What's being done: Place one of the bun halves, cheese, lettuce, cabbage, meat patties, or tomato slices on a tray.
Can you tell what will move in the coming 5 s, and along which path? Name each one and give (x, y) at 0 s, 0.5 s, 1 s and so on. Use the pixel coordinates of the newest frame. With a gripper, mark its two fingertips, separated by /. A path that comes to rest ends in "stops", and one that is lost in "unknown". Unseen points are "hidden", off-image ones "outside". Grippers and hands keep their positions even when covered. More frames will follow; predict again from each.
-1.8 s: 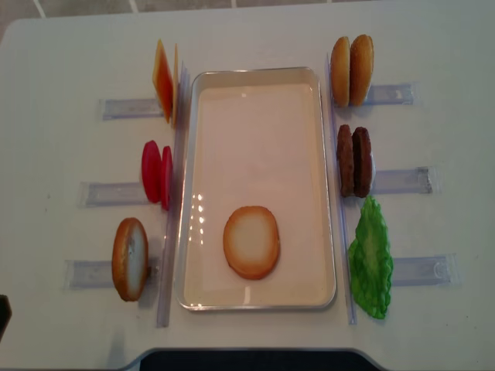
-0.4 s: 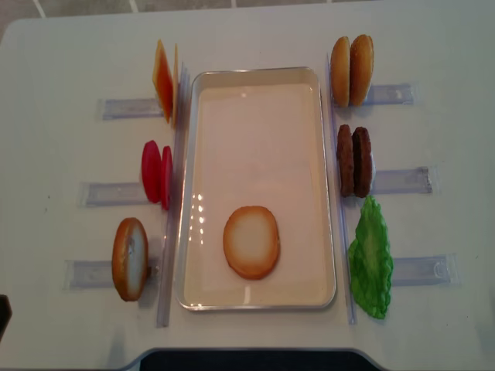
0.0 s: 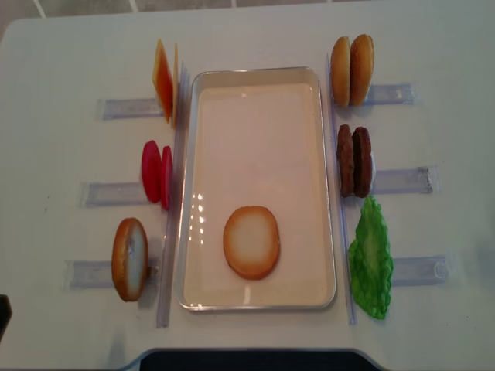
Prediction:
right black gripper: outside outside outside outside (386, 208)/(442, 212) (378, 216)/(432, 221) (371, 223)/(422, 229) (368, 230)/(410, 236) (371, 236)/(397, 239) (373, 241)/(384, 243) (373, 237)/(380, 238)

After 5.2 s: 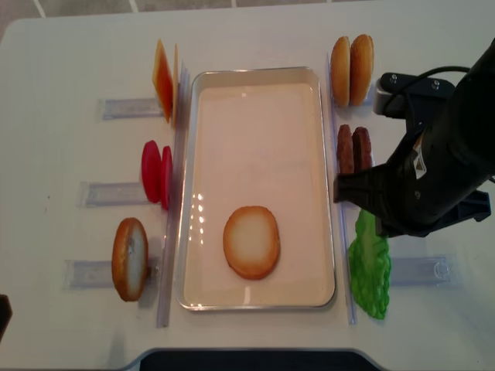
green lettuce leaf: (367, 243) (350, 218) (292, 206) (245, 213) (222, 221) (217, 218) (218, 224) (222, 232) (227, 234) (233, 237) (237, 239)
right black gripper: (372, 233)/(379, 234) (353, 202)/(360, 204) (295, 191)/(302, 192) (246, 199)/(253, 201) (223, 207)/(229, 209) (218, 204)/(225, 206) (219, 209)/(225, 211) (224, 217)/(230, 219) (233, 220)/(239, 221) (242, 222)/(248, 224) (246, 222)/(259, 224)

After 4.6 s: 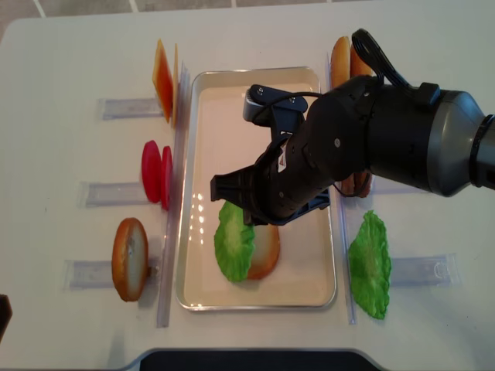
right black gripper: (244, 223)/(250, 224) (247, 222)/(262, 224) (254, 222)/(276, 225) (265, 219)/(294, 221) (268, 210)/(303, 209) (290, 148)/(331, 143) (366, 76)/(407, 78) (447, 42)/(479, 50) (490, 38)/(493, 46) outside outside

